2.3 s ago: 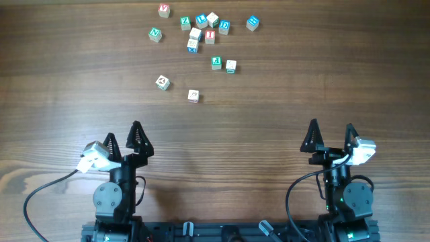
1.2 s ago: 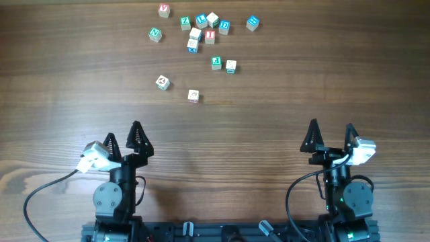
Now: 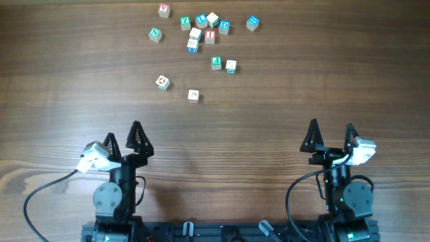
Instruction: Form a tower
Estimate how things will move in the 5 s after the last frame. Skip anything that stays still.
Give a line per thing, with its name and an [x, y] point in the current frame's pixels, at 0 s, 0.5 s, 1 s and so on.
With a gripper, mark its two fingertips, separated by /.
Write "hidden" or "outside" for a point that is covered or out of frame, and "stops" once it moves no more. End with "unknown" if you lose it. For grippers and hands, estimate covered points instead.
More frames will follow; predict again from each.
white block with red side: [193, 96] [193, 96] [193, 96] [193, 96] [196, 97] [198, 100] [204, 107] [205, 112] [204, 117] stops
robot's left gripper: [111, 133]/[136, 122] [64, 101]/[107, 91] [110, 19]/[148, 11] [152, 53]/[175, 47] [190, 96]/[209, 95] [198, 98]/[203, 98] [204, 104]/[210, 104] [207, 112]/[214, 112] [199, 115]/[211, 114] [194, 115]/[215, 113] [161, 74]/[180, 66]

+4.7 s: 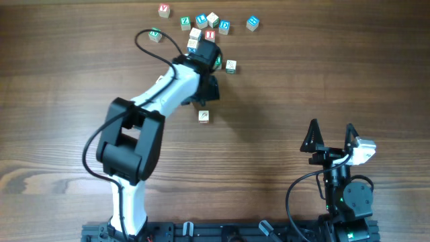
white block with ball picture: [163, 83] [163, 83] [165, 84] [165, 86] [165, 88] [165, 91] [176, 97] hidden hidden hidden hidden
robot's left gripper: [191, 99]/[212, 96] [156, 76]/[176, 66] [158, 88]/[173, 81] [161, 87]/[169, 83] [159, 93]/[174, 89] [160, 90]/[170, 87] [160, 80]/[169, 78] [200, 106]/[209, 106] [203, 112]/[211, 112] stops

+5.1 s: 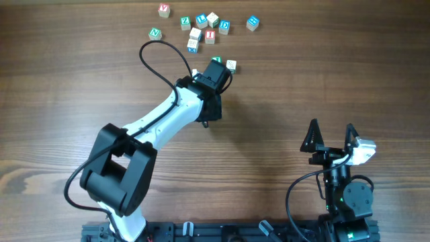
robot's left gripper: [199, 113]/[209, 113] [190, 107]/[212, 106] [204, 44]/[215, 43] [210, 61]/[224, 60] [197, 65]/[209, 63] [186, 61]/[197, 59] [187, 61]/[195, 60] [168, 45]/[176, 44] [197, 105]/[204, 104] [199, 109]/[208, 108] [194, 110]/[213, 108]

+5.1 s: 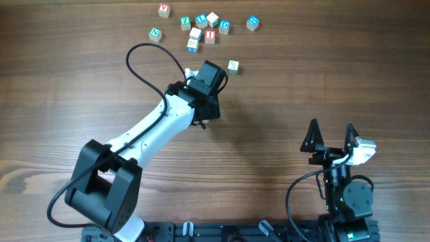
robot's left gripper: [195, 111]/[212, 109] [198, 108]/[208, 107] [196, 111]/[207, 110] [197, 108]/[208, 107] [198, 108]/[208, 108] [198, 108]/[208, 108] [197, 108]/[209, 108] [196, 72]/[216, 72] [225, 60]/[238, 61] [225, 55]/[248, 59] [227, 62]/[243, 65]

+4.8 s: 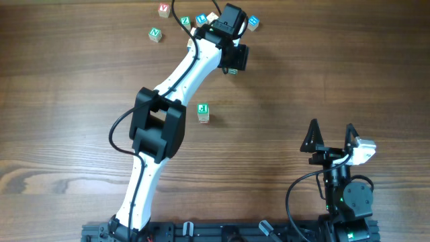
robot's left gripper: [226, 59]/[244, 62] [229, 65]/[240, 67] [229, 63]/[236, 64] [202, 64]/[210, 64] [195, 96]/[203, 95] [199, 102]/[207, 101] [199, 100]/[207, 99] [198, 104]/[206, 103] [195, 104]/[209, 103] stops

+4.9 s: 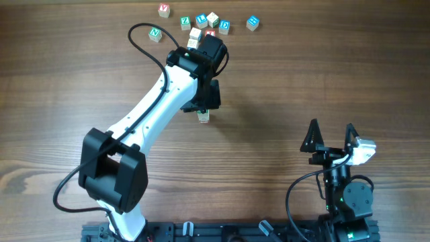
robot's left gripper: [195, 107]/[210, 105] [198, 108]/[213, 106] [189, 66]/[206, 63] [189, 18]/[203, 15] [183, 46]/[201, 42] [182, 42]/[197, 38] [181, 45]/[198, 42] [185, 45]/[198, 43] [185, 52]/[198, 49] [189, 47]/[194, 46] [172, 35]/[179, 34]

